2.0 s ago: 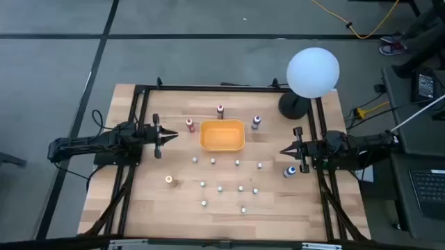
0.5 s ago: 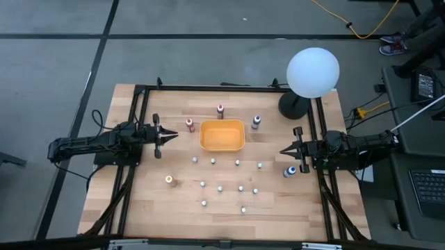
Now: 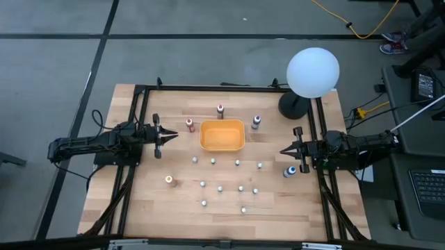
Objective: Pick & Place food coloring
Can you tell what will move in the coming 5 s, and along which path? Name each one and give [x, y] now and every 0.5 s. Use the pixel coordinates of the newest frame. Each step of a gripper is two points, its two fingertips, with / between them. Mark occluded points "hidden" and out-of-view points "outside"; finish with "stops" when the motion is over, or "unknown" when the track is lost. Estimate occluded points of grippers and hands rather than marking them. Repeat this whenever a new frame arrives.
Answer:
robot's left gripper: [179, 134]/[179, 136] [179, 134]/[179, 136] [179, 134]/[179, 136] [179, 134]/[179, 136] [179, 133]/[179, 135] [173, 117]/[174, 118] [167, 103]/[167, 104] [181, 89]/[182, 90] [183, 93]/[184, 94] [184, 110]/[188, 118] [188, 115]/[192, 125]
robot's right gripper: [280, 153]/[280, 152] [280, 153]/[280, 152] [280, 153]/[280, 152] [280, 153]/[280, 152] [280, 145]/[280, 144] [295, 116]/[296, 116] [291, 105]/[293, 101] [279, 116]/[280, 111] [267, 109]/[269, 104] stops

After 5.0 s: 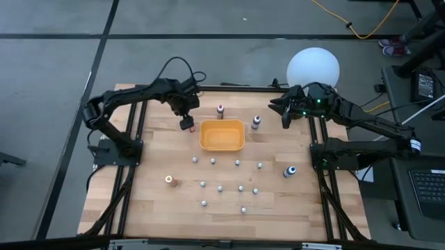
red food coloring bottle: [190, 126] [191, 119] [192, 113] [193, 108] hidden hidden hidden hidden [209, 129] stops
robot's left gripper: [188, 115]/[192, 125] [190, 119]/[192, 128] [187, 121]/[189, 126] [199, 103]/[200, 109] [213, 123]/[212, 128] [212, 126]/[212, 132] [212, 127]/[212, 133] [209, 119]/[209, 130] [181, 124]/[183, 134] [192, 150]/[193, 160] [196, 156]/[196, 165]

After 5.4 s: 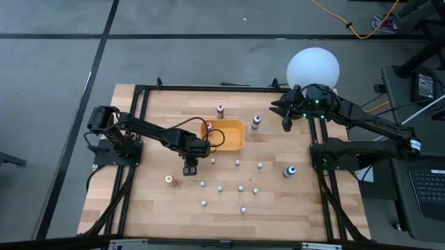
robot's left gripper: [196, 157]/[196, 162] [195, 159]/[195, 161] [200, 137]/[200, 139] [215, 136]/[215, 138] [214, 143]/[214, 145] [212, 143]/[212, 145] [212, 142]/[211, 145] [212, 142]/[211, 145] [216, 144]/[213, 148] [218, 141]/[213, 148] [216, 140]/[211, 146]

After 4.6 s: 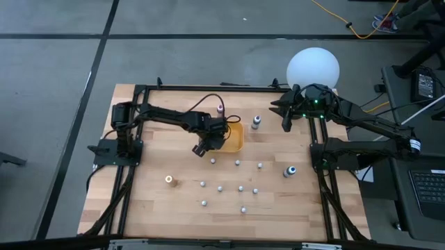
robot's left gripper: [217, 141]/[213, 147] [218, 140]/[212, 146] [218, 145]/[212, 151] [220, 146]/[214, 151] [217, 147]/[211, 152] [217, 146]/[212, 152] [211, 147]/[206, 152] [210, 144]/[207, 146] [215, 132]/[214, 134] [230, 106]/[230, 108] [234, 88]/[235, 90]
robot's right gripper: [269, 108]/[271, 103] [269, 108]/[271, 103] [269, 109]/[271, 104] [269, 109]/[271, 104] [270, 106]/[272, 101] [271, 105]/[273, 100] [271, 104]/[273, 100] [271, 104]/[273, 99] [271, 104]/[273, 99] [256, 102]/[259, 94] [236, 100]/[240, 90]

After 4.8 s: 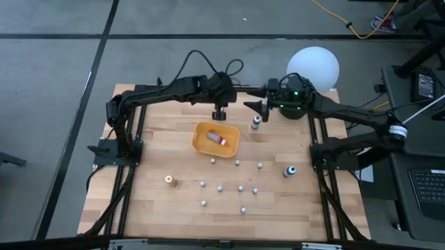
robot's left gripper: [231, 95]/[231, 97] [235, 84]/[236, 86] [233, 82]/[234, 84] [238, 84]/[238, 86] [239, 84]/[239, 86] stops
robot's right gripper: [243, 102]/[246, 92] [233, 95]/[238, 86] [239, 90]/[244, 80] [240, 88]/[245, 78] [241, 87]/[244, 82] [241, 88]/[242, 85] [241, 88]/[242, 86] [241, 89]/[242, 86] stops

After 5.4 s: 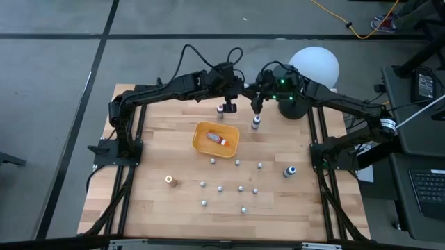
small white-capped bottle: [244, 86] [244, 87] [243, 87] [243, 89] [240, 99] [230, 120] [222, 137] hidden hidden hidden hidden
robot's left gripper: [242, 84]/[242, 87] [240, 86]/[241, 89] [240, 86]/[241, 89] [240, 88]/[240, 93] [211, 72]/[211, 84] [180, 44]/[186, 55] [176, 41]/[183, 50] [181, 47]/[189, 56] [190, 51]/[197, 61] stops
robot's right gripper: [241, 93]/[244, 87] [241, 92]/[244, 86] [241, 91]/[243, 87] [242, 91]/[243, 88] [241, 96]/[242, 94] [233, 127]/[233, 124] [223, 138]/[222, 135] [225, 148]/[225, 145] [225, 147]/[225, 144] [223, 152]/[222, 149] [224, 151]/[224, 148]

